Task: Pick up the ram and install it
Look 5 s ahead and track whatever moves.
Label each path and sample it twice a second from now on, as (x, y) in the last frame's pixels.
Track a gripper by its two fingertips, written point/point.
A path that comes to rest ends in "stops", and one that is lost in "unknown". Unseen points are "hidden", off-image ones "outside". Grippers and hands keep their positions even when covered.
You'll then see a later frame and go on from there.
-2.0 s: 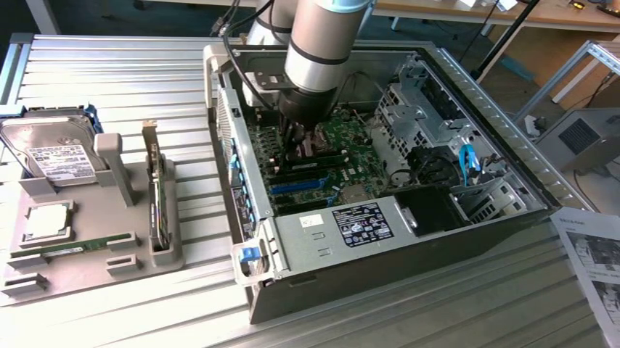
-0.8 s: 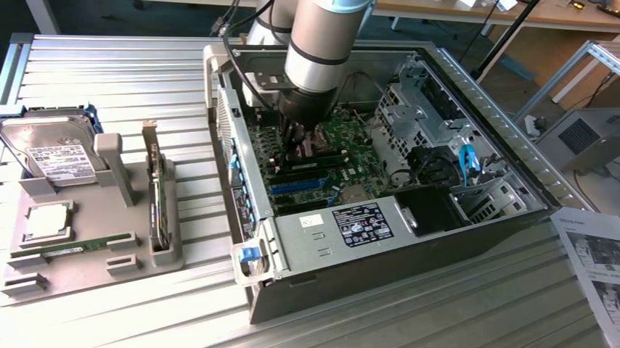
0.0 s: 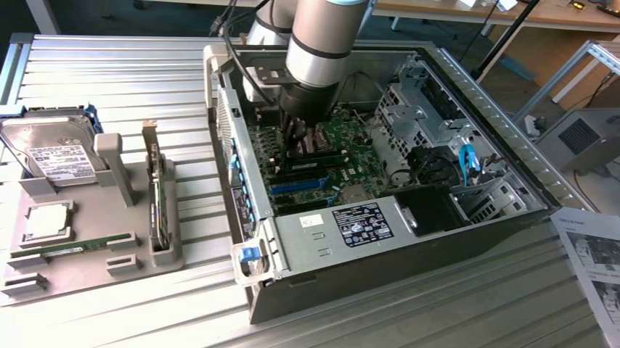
gripper: (289, 161)/(289, 161) (290, 157)/(290, 158) (291, 154)/(291, 155) (291, 151)/(292, 151) (292, 149)/(292, 149) (293, 147)/(293, 147) (294, 145)/(294, 146) (294, 145)/(295, 145) (302, 144)/(302, 144) (313, 143)/(313, 143) (324, 141)/(325, 142)

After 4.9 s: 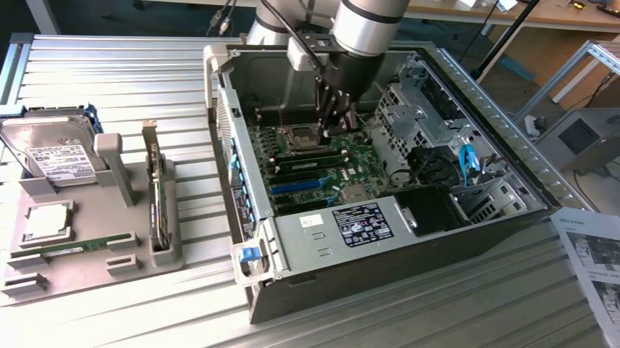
gripper: (322, 142)/(322, 142) (329, 141)/(329, 141) (329, 141)/(329, 141) (330, 138)/(330, 138) (332, 134)/(332, 134) (333, 131)/(333, 131) (333, 130)/(334, 130) (334, 129)/(334, 129) (334, 127)/(334, 128) stops

